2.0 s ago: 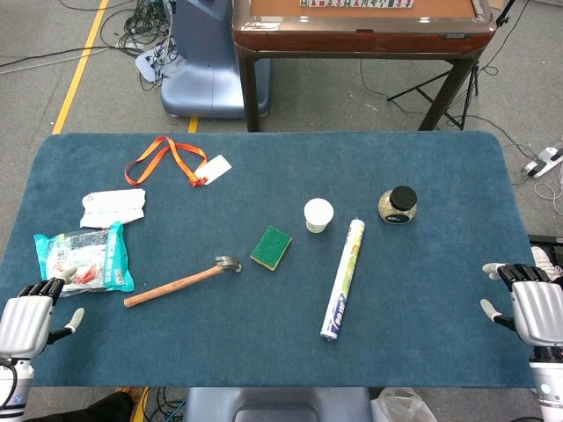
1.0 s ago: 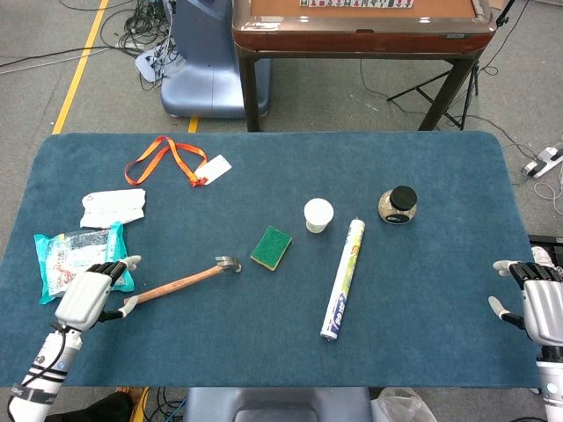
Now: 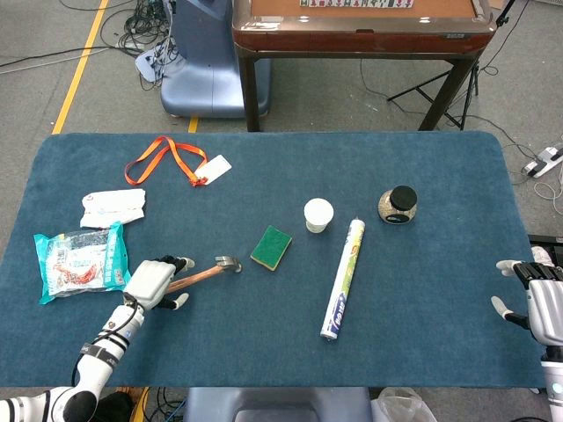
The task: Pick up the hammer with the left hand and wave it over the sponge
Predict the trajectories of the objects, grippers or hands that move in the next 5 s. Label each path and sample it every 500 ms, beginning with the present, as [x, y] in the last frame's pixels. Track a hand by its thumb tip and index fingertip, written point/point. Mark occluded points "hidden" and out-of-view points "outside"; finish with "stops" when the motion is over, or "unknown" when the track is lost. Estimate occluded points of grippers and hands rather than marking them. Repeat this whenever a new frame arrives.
wooden-handled hammer: [184, 281] [184, 281] [184, 281] [184, 281] [184, 281] [184, 281] [184, 281] [184, 280] [184, 278] [192, 272] [207, 259]
left hand: [187, 295]/[193, 264] [196, 295]/[199, 266] [201, 292]/[203, 267] [201, 291]/[203, 267] [203, 289]/[203, 268] [204, 285]/[205, 269] [204, 282]/[204, 269] [201, 280]/[201, 270] [203, 276]/[201, 266] [215, 276]/[216, 267] [226, 265]/[231, 255]

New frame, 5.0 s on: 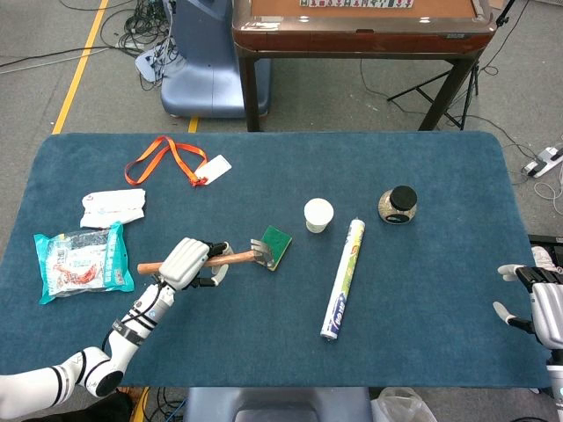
wooden-handled hammer: [207, 259] [213, 256] [214, 250] [212, 247] [214, 243] [212, 246] [197, 239] [180, 239] [176, 244] [182, 247] [182, 247]
left hand: [226, 265]/[231, 255] [232, 262]/[238, 253] [235, 255]/[240, 247] [232, 253]/[237, 245] [234, 249]/[239, 241] [233, 252]/[237, 244] [218, 245]/[222, 236] [201, 243]/[205, 235] [193, 248]/[196, 228] [169, 257]/[170, 222] [117, 274]/[113, 244]

